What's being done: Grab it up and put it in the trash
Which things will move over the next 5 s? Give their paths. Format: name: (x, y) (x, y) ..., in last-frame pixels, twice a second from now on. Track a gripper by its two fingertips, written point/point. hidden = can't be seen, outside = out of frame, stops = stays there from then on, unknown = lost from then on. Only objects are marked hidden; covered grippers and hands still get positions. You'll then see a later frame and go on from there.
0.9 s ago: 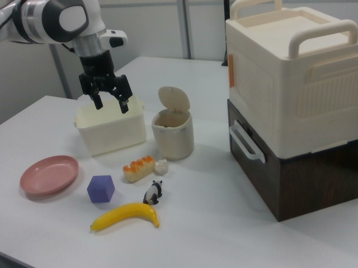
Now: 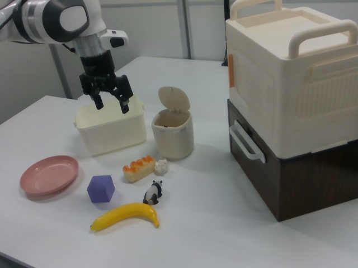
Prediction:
gripper: (126, 113)/(103, 109) (126, 113)/(103, 109) (126, 113)/(103, 109) (145, 115)/(119, 114) (166, 125)/(140, 125) (175, 139)/(151, 137) (173, 155)/(154, 147) (172, 166)/(158, 154) (170, 173)/(159, 163) (166, 173)/(161, 168) (164, 168)/(159, 164)

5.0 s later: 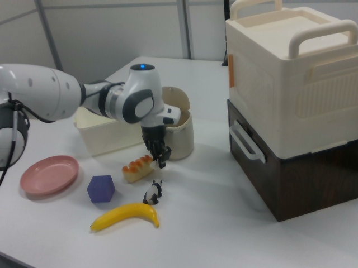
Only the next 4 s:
crumpled white paper ball: (157, 164) (150, 148) (155, 120) (158, 104) hidden hidden hidden hidden hidden
gripper: (163, 168)/(158, 164) (157, 152)/(151, 149) (157, 122)/(150, 120) (172, 104)/(161, 103) (175, 108)/(162, 106) (165, 121)/(151, 119) (143, 119)/(123, 117) (131, 110)/(109, 107) (124, 109)/(101, 106)

